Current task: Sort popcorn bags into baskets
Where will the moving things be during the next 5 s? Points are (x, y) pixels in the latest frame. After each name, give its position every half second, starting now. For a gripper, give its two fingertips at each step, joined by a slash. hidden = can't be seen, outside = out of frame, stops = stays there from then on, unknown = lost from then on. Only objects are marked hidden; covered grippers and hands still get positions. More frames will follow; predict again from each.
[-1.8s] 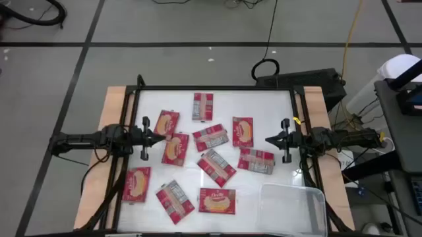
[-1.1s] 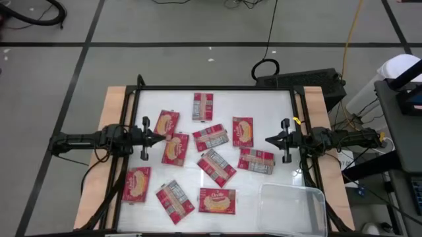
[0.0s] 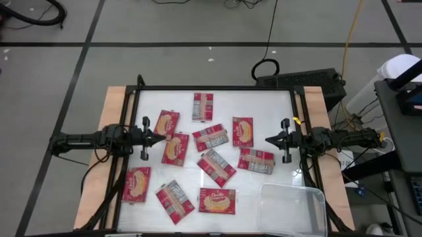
robot's left gripper: (166, 138)/(166, 138) (166, 138)/(166, 138) (166, 138)/(166, 138) (166, 138)/(166, 138) (166, 138)/(166, 138) (166, 138)/(166, 138) (166, 136)/(166, 137) (165, 135)/(165, 135) (154, 129)/(154, 129) (124, 108)/(124, 109) (140, 109)/(140, 109)

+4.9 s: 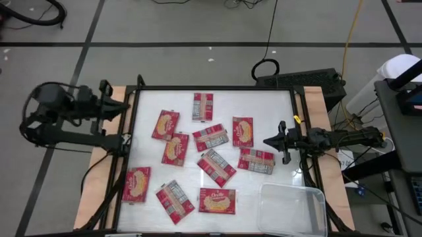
robot's left gripper: (135, 105)/(135, 105) (156, 118)/(156, 118) (164, 122)/(164, 122) (165, 123)/(165, 123) (167, 128)/(169, 134) (167, 132)/(170, 139) (165, 131)/(171, 141) (162, 137)/(167, 145) (158, 135)/(162, 143) (161, 133)/(164, 141) (170, 133)/(170, 134)
robot's right gripper: (263, 142)/(263, 142) (262, 140)/(262, 140) (263, 132)/(263, 132) (254, 128)/(254, 128) (237, 134)/(237, 134) (231, 136)/(231, 136) stops

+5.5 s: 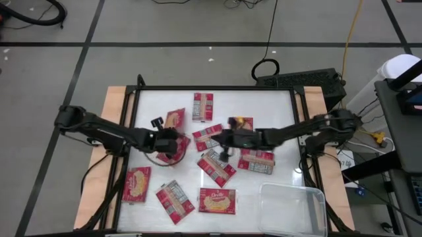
red popcorn bag: (173, 123) (180, 133) (187, 141) (190, 147) (199, 154) (218, 161) (256, 183) (277, 195) (289, 196) (286, 188) (280, 187)
clear plastic bin: (292, 209) (292, 209) (292, 209) (292, 209) (292, 209) (292, 209) (292, 209) (292, 209) (292, 207) (293, 199) (291, 197)
robot's left gripper: (174, 132)/(174, 132) (178, 142)/(178, 142) (182, 144)/(182, 144) (186, 149)/(186, 150) (186, 150)/(187, 158) stops
robot's right gripper: (209, 136)/(209, 136) (194, 140)/(195, 135) (195, 145)/(196, 137) (200, 148)/(200, 147) (214, 156)/(214, 155) (233, 165)/(233, 165) (271, 190)/(271, 190) (298, 202)/(298, 202) (296, 198)/(297, 198) (292, 184)/(292, 184) (285, 185)/(285, 184)

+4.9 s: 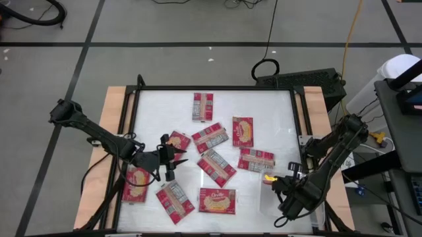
red popcorn bag: (280, 186) (279, 191) (279, 195) (278, 200) (278, 200) (278, 201) (281, 203) (282, 205) (280, 203) (278, 202) (277, 200)
clear plastic bin: (291, 197) (291, 197) (291, 197) (291, 197) (291, 198) (291, 199) (294, 203) (294, 205) (293, 203) (291, 201) (290, 199)
robot's left gripper: (187, 152)/(188, 159) (187, 152)/(188, 159) (187, 153)/(188, 161) (187, 153)/(188, 161) (189, 155)/(190, 163) (194, 162)/(194, 169) (195, 163)/(195, 170) (195, 163)/(195, 171) (199, 166)/(199, 174) stops
robot's right gripper: (286, 184)/(286, 184) (284, 193)/(285, 189) (287, 203)/(287, 198) (285, 201)/(286, 196) (256, 188)/(258, 183) (236, 193)/(237, 190) (243, 206)/(244, 205) (243, 210)/(243, 208) (237, 210)/(237, 208) (239, 209)/(239, 207) (236, 204)/(236, 198)

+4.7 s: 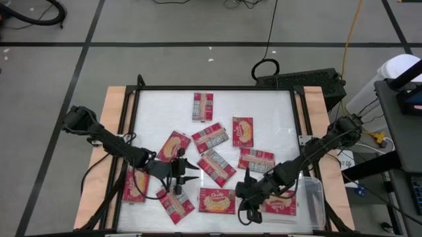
robot's right gripper: (240, 209)/(240, 207) (237, 206)/(238, 200) (236, 204)/(236, 196) (234, 204)/(234, 195) (226, 161)/(227, 156) (241, 141)/(241, 141) (246, 139)/(246, 139) (246, 149)/(246, 149) (254, 136)/(254, 136) (258, 141)/(258, 141) (244, 148)/(244, 148)

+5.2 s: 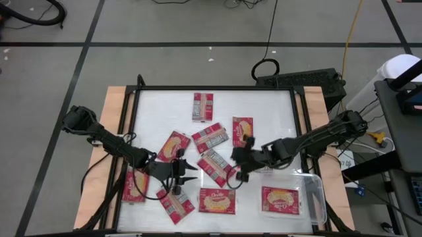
robot's left gripper: (198, 171)/(197, 179) (197, 183)/(194, 196) (200, 185)/(197, 196) (203, 185)/(202, 190) (201, 179)/(201, 179) (200, 180)/(197, 187) (202, 178)/(197, 187) (204, 183)/(203, 186) (205, 173)/(205, 174) (203, 175)/(203, 182) (206, 177)/(207, 186)
robot's right gripper: (229, 159)/(229, 159) (216, 183)/(216, 183) (210, 182)/(210, 182) (210, 182)/(210, 182) (211, 180)/(211, 180) (211, 180)/(211, 180) (211, 182)/(211, 182) (212, 182)/(212, 182) (213, 182)/(213, 182) (212, 175)/(212, 175) (210, 173)/(210, 173)

